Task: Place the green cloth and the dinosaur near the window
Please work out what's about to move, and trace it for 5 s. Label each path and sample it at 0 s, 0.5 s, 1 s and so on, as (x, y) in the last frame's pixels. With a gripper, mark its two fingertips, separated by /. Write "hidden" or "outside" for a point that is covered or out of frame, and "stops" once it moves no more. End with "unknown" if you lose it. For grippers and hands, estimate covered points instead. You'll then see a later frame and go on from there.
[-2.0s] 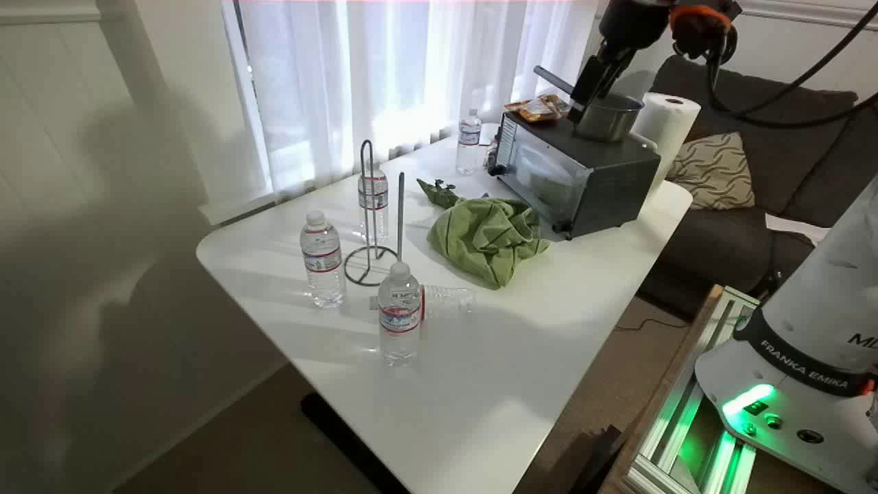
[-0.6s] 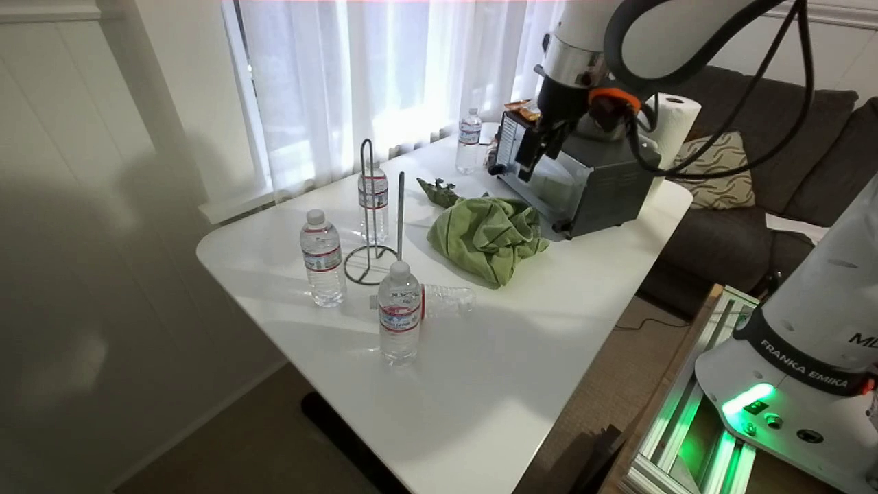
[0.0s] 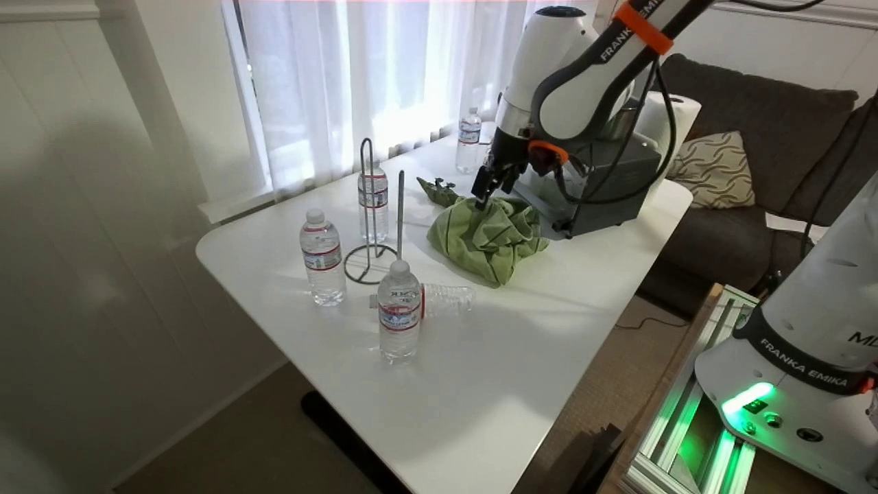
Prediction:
green cloth: (487, 239) (487, 240) (487, 240) (485, 241) (482, 238) (466, 222) (444, 199) (421, 175) (413, 135) (378, 96) (364, 98)
gripper: (505, 193)/(481, 209) (487, 202)/(463, 216) (490, 204)/(466, 218) (483, 225)/(463, 238) (471, 230)/(462, 236) (460, 226)/(456, 229) (441, 191)/(436, 194) (417, 150)/(411, 151) (416, 104)/(409, 103) (381, 63)/(374, 61) (368, 65)/(362, 63)

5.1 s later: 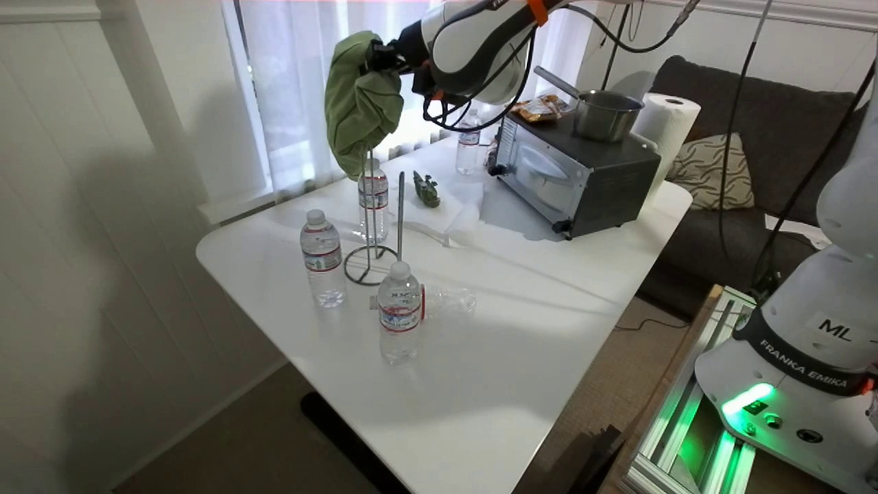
green cloth: (362, 102) (358, 130) (355, 150) (349, 175) (344, 195) stops
gripper: (367, 74)/(361, 73) (361, 105)/(356, 104) (361, 128)/(355, 127) (365, 139)/(354, 139) (377, 121)/(351, 122) (437, 100)/(408, 104) (471, 119)/(441, 129) (456, 131)/(425, 139) (447, 153)/(419, 164) (433, 169)/(405, 181) (433, 168)/(405, 178)

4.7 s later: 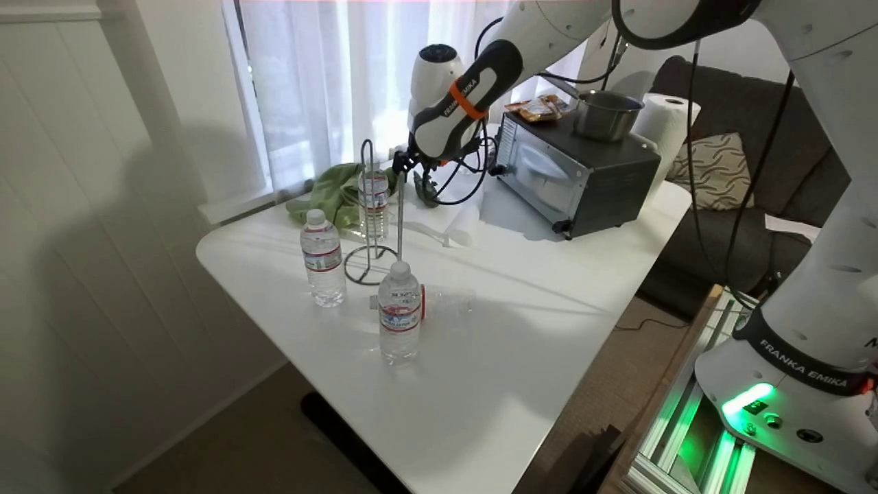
dark green toy dinosaur: (427, 191) (427, 191) (425, 192) (426, 192) (401, 179) (374, 164) (361, 170) (358, 177) (354, 174) stops
wire paper towel holder: (375, 228) (375, 228) (375, 228) (375, 228) (375, 228) (363, 232) (354, 231) stops
gripper: (432, 169)/(404, 180) (436, 171)/(408, 181) (440, 181)/(416, 191) (434, 188)/(420, 194) (408, 171)/(392, 177) (381, 156)/(364, 158) (369, 165)/(351, 162) (360, 165)/(343, 159) (366, 167)/(342, 159) (371, 158)/(338, 147) (374, 132)/(338, 122)

